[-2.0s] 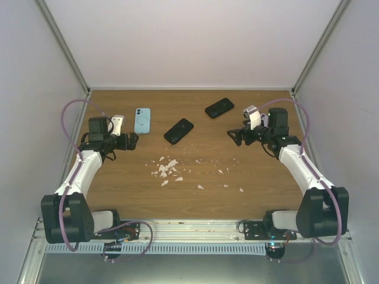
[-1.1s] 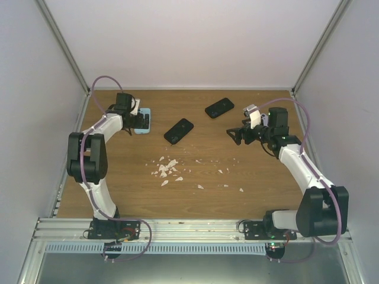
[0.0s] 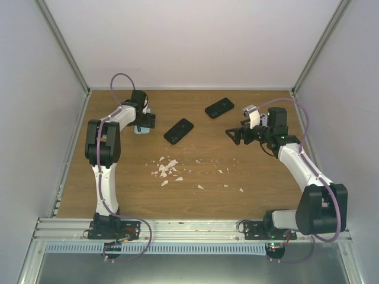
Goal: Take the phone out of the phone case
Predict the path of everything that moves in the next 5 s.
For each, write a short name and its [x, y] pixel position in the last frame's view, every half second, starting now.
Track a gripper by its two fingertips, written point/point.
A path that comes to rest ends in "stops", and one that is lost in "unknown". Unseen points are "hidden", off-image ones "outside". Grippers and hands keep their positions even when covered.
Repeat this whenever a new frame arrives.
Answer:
light blue phone case: [142, 121] [142, 121] [140, 129] [144, 131] [161, 132] [177, 133] [186, 133] [189, 136] [193, 135] [206, 122] [205, 124]
phone with black screen: [142, 121] [142, 121] [140, 129] [144, 131] [161, 132] [177, 133] [186, 133] [189, 136] [193, 135] [206, 122] [205, 124]
robot's left gripper: [134, 123]/[152, 124] [135, 122]/[150, 123] [132, 130]/[147, 131] [135, 133]/[150, 135] [154, 128]/[168, 134] [170, 131]/[183, 140] [179, 131]/[192, 141] [178, 129]/[194, 143] [178, 113]/[194, 130] [200, 111]/[208, 135] [207, 131]/[207, 154]
robot's right gripper: [226, 131]/[241, 123] [226, 131]/[241, 123] [224, 121]/[238, 113] [208, 121]/[220, 115] [197, 120]/[206, 122] [193, 122]/[199, 126] [191, 123]/[193, 126] [193, 129]/[193, 130] [197, 128]/[197, 128] [210, 117]/[211, 118] [213, 118]/[214, 120]

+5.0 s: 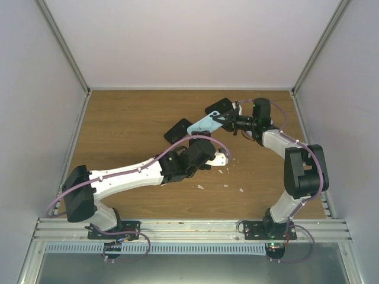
light blue phone case: [205, 124] [205, 128] [205, 132] [207, 132] [211, 119] [214, 101] [212, 81] [214, 80] [216, 80] [216, 81] [217, 83]
phone with black screen: [205, 124] [205, 128] [205, 132] [207, 132] [211, 119] [214, 101] [212, 81] [214, 80] [216, 80] [216, 81] [217, 83]
robot's left gripper: [207, 130]/[207, 154] [206, 131]/[203, 147] [205, 137]/[203, 142] [205, 137]/[205, 139] [205, 120]/[205, 123] [201, 98]/[203, 100] [200, 83]/[202, 85] [202, 84]/[203, 84] [205, 84]/[206, 84] stops
robot's right gripper: [213, 118]/[214, 120] [213, 122]/[213, 123] [213, 126]/[214, 128] [214, 124]/[215, 131] [231, 103]/[233, 116] [243, 90]/[249, 97] [246, 77]/[251, 78] [235, 74]/[234, 76] [228, 75]/[226, 79] [221, 74]/[220, 77] [220, 77]/[219, 77]

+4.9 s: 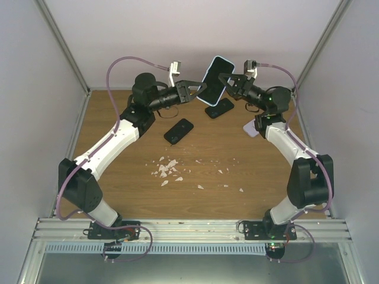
light blue phone case: [216, 81] [222, 88] [224, 95] [223, 99] stops
phone with black screen: [216, 81] [222, 88] [224, 95] [223, 99] stops
robot's left gripper: [205, 86]/[206, 85] [193, 91]/[199, 91] [190, 105]/[195, 110] [199, 111]/[202, 117] [200, 112]/[203, 118] [199, 111]/[203, 116] [200, 114]/[204, 119] [200, 113]/[203, 118] [199, 111]/[202, 115] [194, 112]/[198, 115] [192, 111]/[195, 119]
robot's right gripper: [219, 76]/[219, 76] [228, 80]/[227, 80] [229, 89]/[228, 89] [227, 94]/[226, 93] stops

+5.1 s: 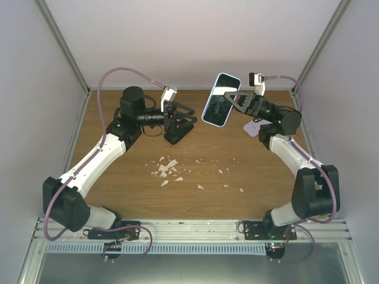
light blue phone case: [221, 100] [221, 100] [220, 101] [220, 102] [220, 102] [219, 102] [212, 104] [206, 106] [199, 107] [196, 110] [188, 110]
phone with black screen: [221, 100] [221, 100] [220, 101] [220, 102] [220, 102] [219, 102] [212, 104] [206, 106] [199, 108] [196, 110] [188, 110]
robot's left gripper: [194, 112]/[196, 119] [198, 111]/[201, 118] [198, 111]/[201, 118] [199, 113]/[201, 120] [198, 112]/[200, 118] [196, 110]/[199, 115] [198, 111]/[199, 115] [199, 109]/[199, 114] [198, 110]/[198, 111] [195, 114]/[195, 114] [186, 114]/[186, 113]
robot's right gripper: [225, 94]/[224, 94] [225, 95]/[224, 94] [225, 95]/[224, 94] [223, 97]/[222, 96] [223, 97]/[222, 97] [222, 97]/[221, 96] [214, 101]/[213, 100] [207, 103]/[206, 103] [200, 104]/[200, 103] [200, 105]/[199, 105] [206, 99]/[208, 97]

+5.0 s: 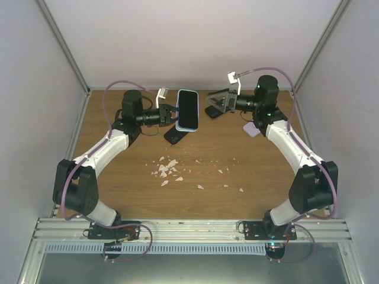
light blue phone case: [187, 110] [183, 115] [178, 120] [174, 124] [174, 126] [173, 127] [170, 128] [167, 129] [156, 126] [148, 113] [137, 112]
phone with black screen: [188, 110] [183, 115] [178, 120] [175, 124] [175, 126] [174, 127] [172, 128] [169, 130] [163, 133] [170, 126] [172, 125]
robot's left gripper: [186, 114]/[186, 113] [177, 116]/[178, 115] [175, 124]/[175, 123] [175, 127]/[175, 125] [174, 129]/[174, 127] [173, 129]/[174, 127] [172, 129]/[172, 127] [166, 131]/[167, 129] [153, 129]/[154, 127] [147, 117]/[148, 116] [134, 116]/[136, 116]
robot's right gripper: [206, 99]/[208, 96] [197, 110]/[208, 96] [182, 125]/[188, 111] [176, 135]/[179, 122] [179, 133]/[182, 123] [178, 130]/[179, 124] [176, 127]/[177, 126] [173, 128]/[173, 127] [165, 133]/[165, 131] [171, 126]/[172, 124] [173, 124]/[174, 123]

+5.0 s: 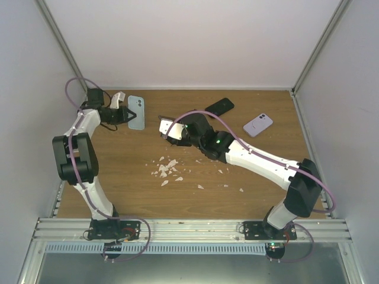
light blue phone case: [136, 112] [132, 118] [130, 120] [137, 119] [143, 119] stops
phone with black screen: [172, 125] [172, 125] [171, 125] [170, 125] [170, 125] [170, 125] [179, 113] [194, 91] [201, 82] [188, 91] [184, 93]
robot's left gripper: [134, 116]/[135, 116] [129, 122]/[130, 121] [128, 124]/[129, 123] [137, 122]/[138, 121] [141, 123]/[143, 122] [132, 123]/[146, 120] [127, 111]/[144, 107] [135, 85]/[146, 81] [148, 81]/[153, 75] [170, 88]/[174, 83] [181, 96]/[182, 93]
robot's right gripper: [173, 124]/[174, 123] [173, 124]/[174, 123] [173, 126]/[173, 124] [172, 125]/[172, 123] [171, 125]/[172, 124] [171, 125]/[172, 124] [173, 121]/[173, 120] [196, 99]/[197, 97] [204, 95]/[204, 94] [192, 104]/[192, 103] [188, 106]/[188, 105]

